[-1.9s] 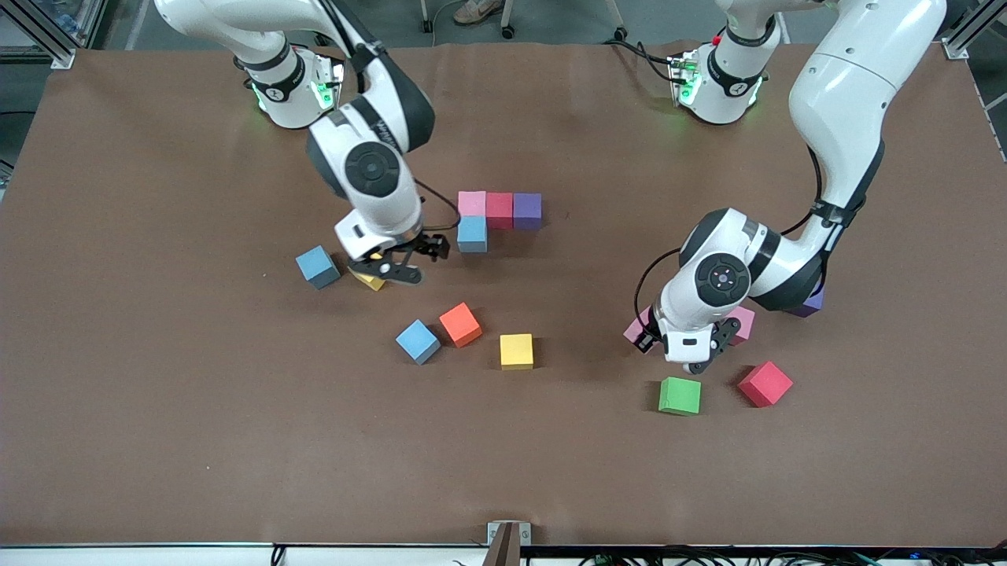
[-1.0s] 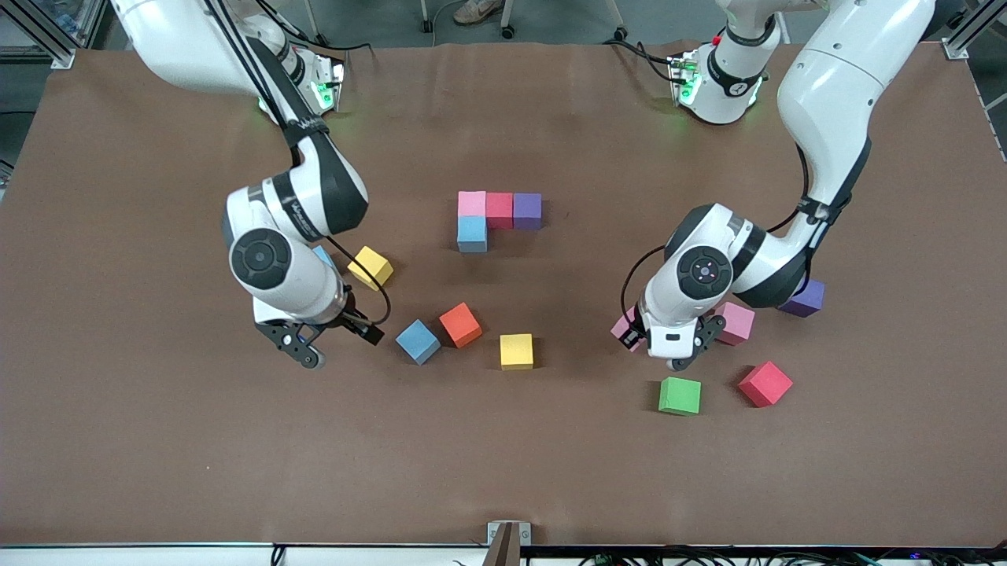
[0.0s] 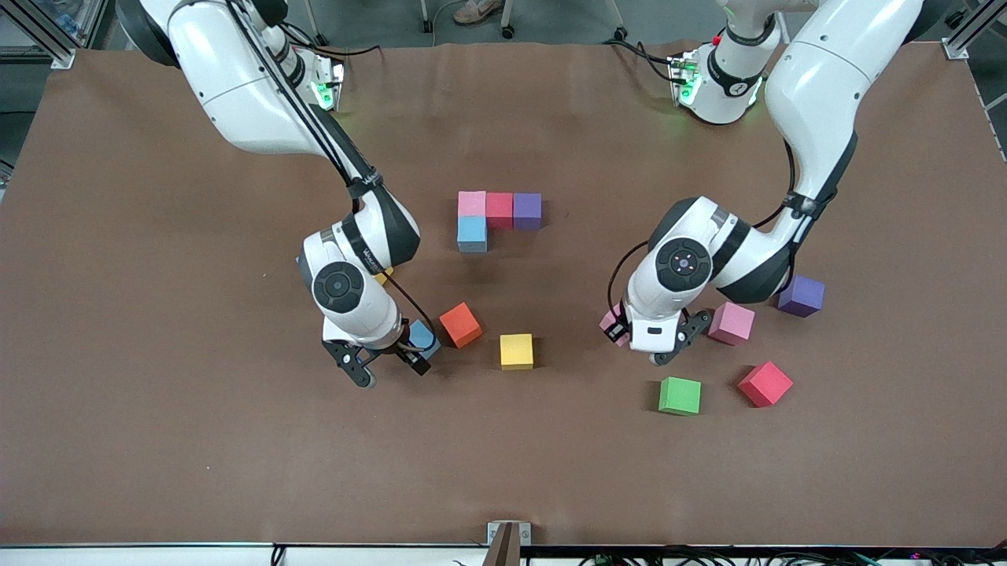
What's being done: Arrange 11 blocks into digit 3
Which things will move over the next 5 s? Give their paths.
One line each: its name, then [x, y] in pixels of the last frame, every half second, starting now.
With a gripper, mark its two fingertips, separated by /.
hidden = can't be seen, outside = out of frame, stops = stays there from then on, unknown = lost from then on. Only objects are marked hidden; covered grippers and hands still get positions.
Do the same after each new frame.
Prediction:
blue block: [417, 341] [417, 341] [418, 342] [419, 326] [436, 304] [461, 289] [468, 271] [469, 264] stops
robot's left gripper: [617, 333]/[635, 316] [620, 333]/[637, 316] [619, 333]/[637, 317] [619, 334]/[637, 317] [619, 333]/[636, 317] [618, 333]/[636, 317] [618, 333]/[636, 317] [619, 335]/[636, 318] [619, 335]/[636, 318] [620, 335]/[637, 318] [600, 320]/[617, 301]
robot's right gripper: [393, 337]/[420, 366] [401, 333]/[428, 360] [409, 338]/[426, 354] [393, 321]/[414, 330] [429, 293]/[452, 296] [451, 286]/[473, 286] [451, 273]/[473, 273] [452, 270]/[474, 270] [457, 267]/[479, 266] stops

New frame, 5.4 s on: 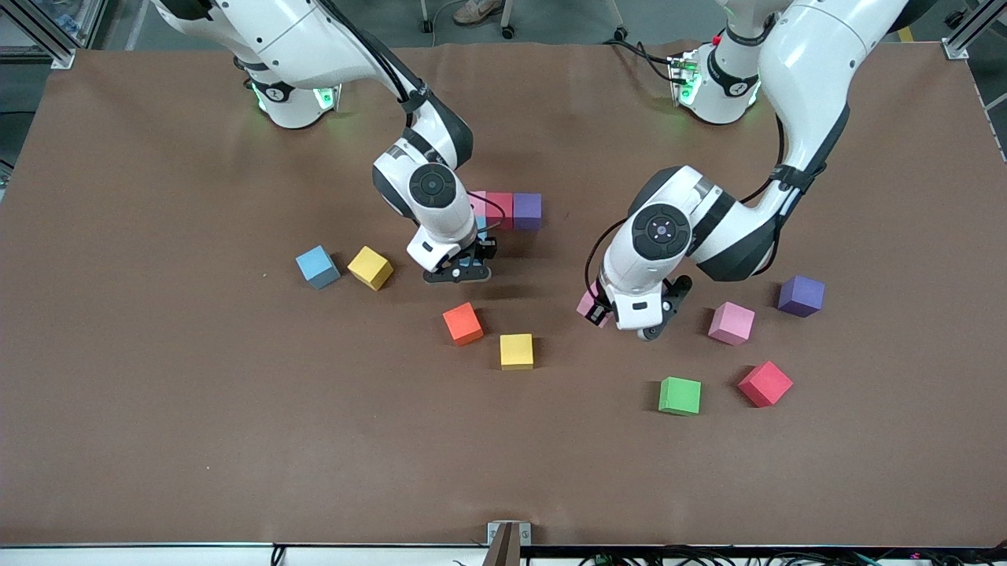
pink block: [596, 305] [602, 302] [603, 303] [602, 306] [600, 308] [599, 308] [599, 308] [592, 305] [584, 300] [573, 296] [572, 297]
robot's left gripper: [596, 314]/[610, 294] [600, 309]/[614, 289] [600, 309]/[615, 289] [601, 312]/[615, 292] [599, 317]/[613, 297] [599, 318]/[613, 298] [598, 319]/[612, 299] [593, 317]/[605, 295] [583, 311]/[590, 288] [572, 307]/[577, 283] [576, 310]/[580, 286]

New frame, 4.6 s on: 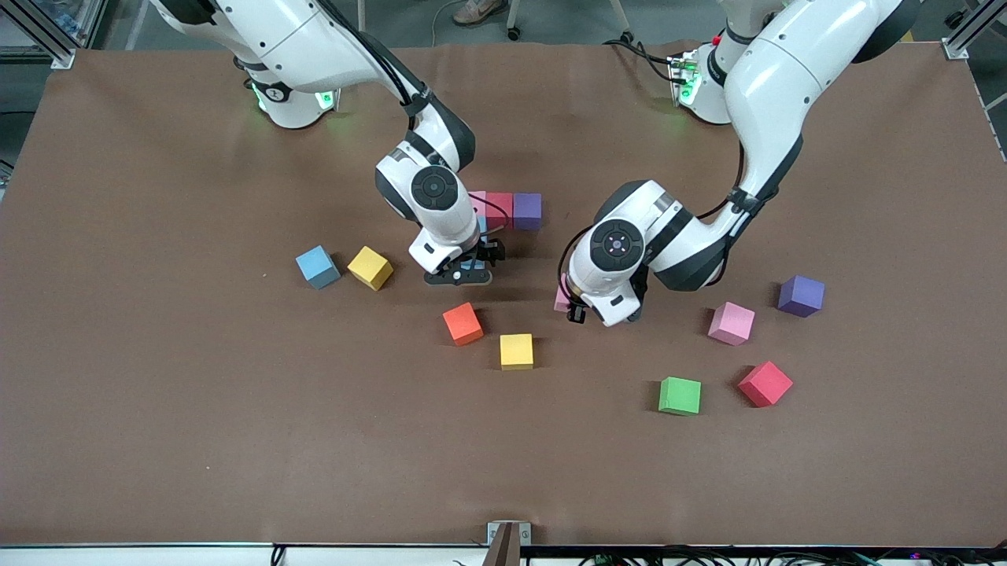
pink block: [571, 296] [573, 297] [549, 289] [523, 278] [507, 270] stops
robot's left gripper: [573, 307]/[577, 284] [576, 310]/[580, 286] [552, 299]/[552, 275] [524, 284]/[524, 261] [510, 282]/[509, 259] [508, 275]/[506, 254] stops
robot's right gripper: [452, 264]/[491, 263] [442, 278]/[484, 278] [384, 315]/[427, 322] [322, 334]/[363, 348] [319, 334]/[360, 348] [317, 335]/[358, 348] [315, 337]/[357, 349] [315, 337]/[357, 350] [317, 339]/[359, 352] [323, 339]/[364, 353] [326, 332]/[365, 349]

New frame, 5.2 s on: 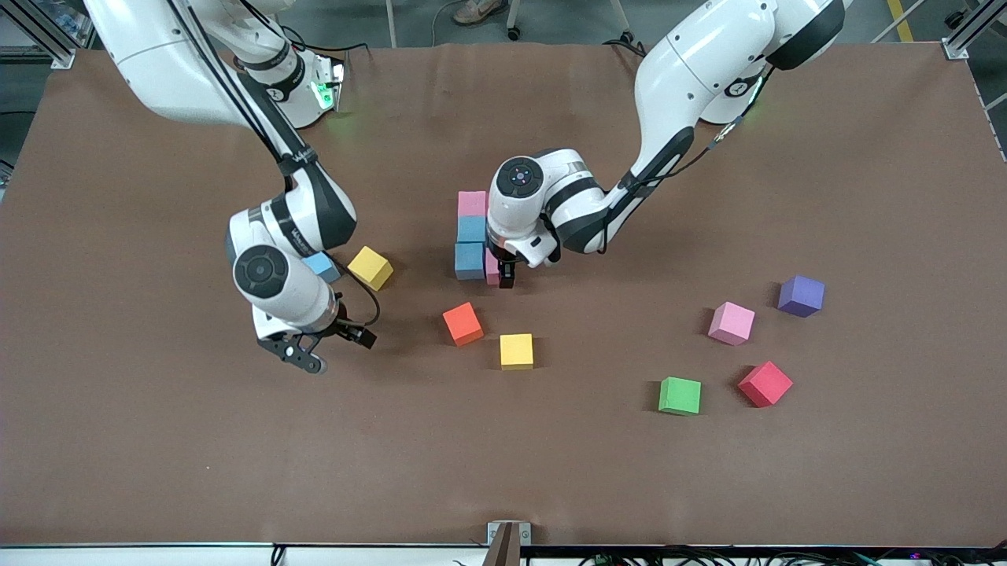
yellow block: [370, 267] [370, 267] [370, 267] [369, 268] [375, 269] [401, 273] [433, 286] [455, 295] [467, 292] stops
green block: [680, 396] [680, 396] [680, 396] [680, 396] [680, 396] [680, 396] [680, 396] [680, 396] [677, 395] [669, 386] [651, 364]
robot's left gripper: [503, 282]/[502, 249] [502, 284]/[501, 247] [497, 281]/[497, 242] [550, 320]/[555, 275] [620, 360]/[639, 317] [679, 378]/[716, 351] [701, 384]/[747, 383] [664, 395]/[710, 399] [663, 397]/[702, 401] [665, 392]/[692, 387] [663, 380]/[685, 364]
robot's right gripper: [327, 322]/[364, 341] [330, 274]/[361, 296] [347, 260]/[379, 281] [351, 256]/[382, 277] [357, 259]/[378, 273] [392, 269]/[414, 275] [414, 294]/[438, 295] [443, 298]/[466, 297] [456, 294]/[480, 293] [458, 287]/[481, 286] [458, 286]/[481, 285]

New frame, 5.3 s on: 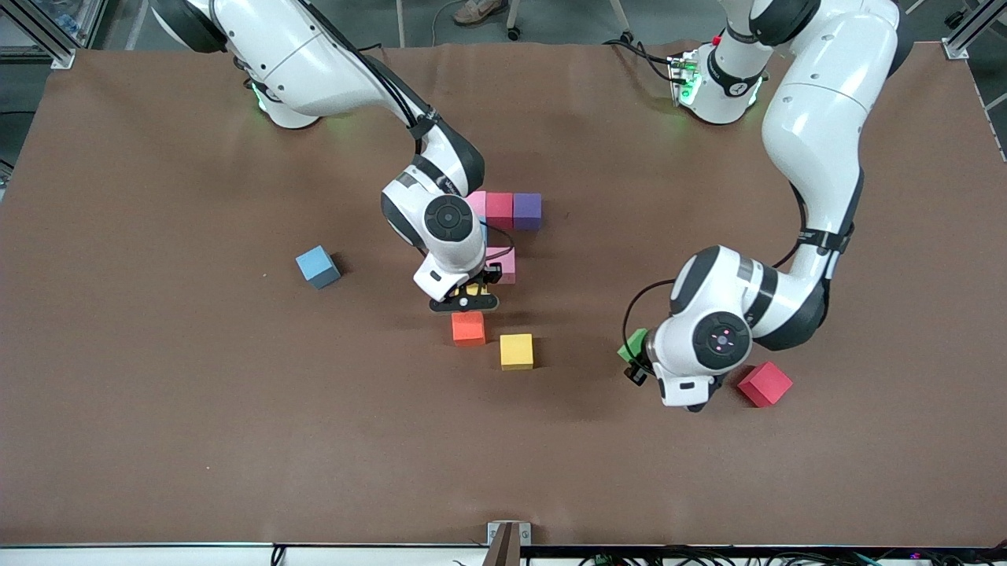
green block: [639, 349] [613, 322] [596, 309] [568, 286] [544, 268] [537, 267] [533, 266] stops
robot's left gripper: [635, 364]/[652, 342] [612, 336]/[621, 309] [597, 326]/[600, 298] [572, 301]/[571, 274] [545, 280]/[541, 255] [540, 278]/[535, 254] [536, 279]/[533, 255] stops
robot's right gripper: [457, 286]/[481, 285] [446, 287]/[487, 285] [441, 297]/[483, 295] [397, 314]/[441, 320] [353, 339]/[395, 350] [362, 344]/[401, 359] [396, 353]/[439, 360] [427, 353]/[471, 357] stops

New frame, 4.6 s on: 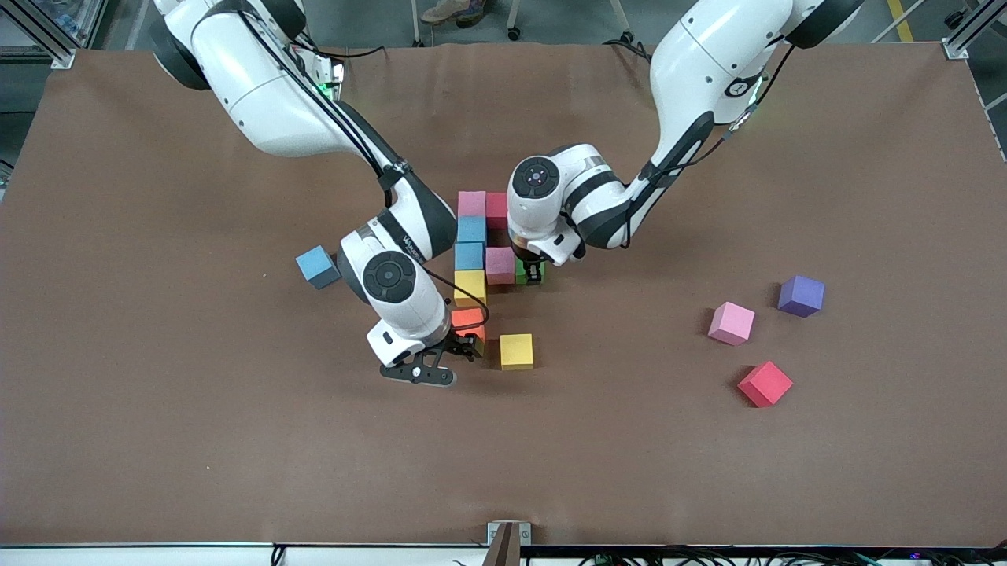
robot's left gripper: [530, 278]/[527, 255] [530, 278]/[527, 254] [532, 285]/[528, 248] [536, 281]/[532, 243] [551, 290]/[550, 247] [590, 323]/[593, 278] [626, 350]/[641, 306] [653, 363]/[678, 324] [630, 362]/[662, 330] [617, 367]/[653, 341] [591, 367]/[629, 346]
robot's right gripper: [427, 352]/[470, 357] [427, 352]/[470, 357] [427, 351]/[470, 356] [431, 343]/[474, 347] [440, 332]/[482, 337] [447, 324]/[489, 330] [457, 324]/[485, 328] [460, 324]/[481, 327] [460, 321]/[481, 323] stops

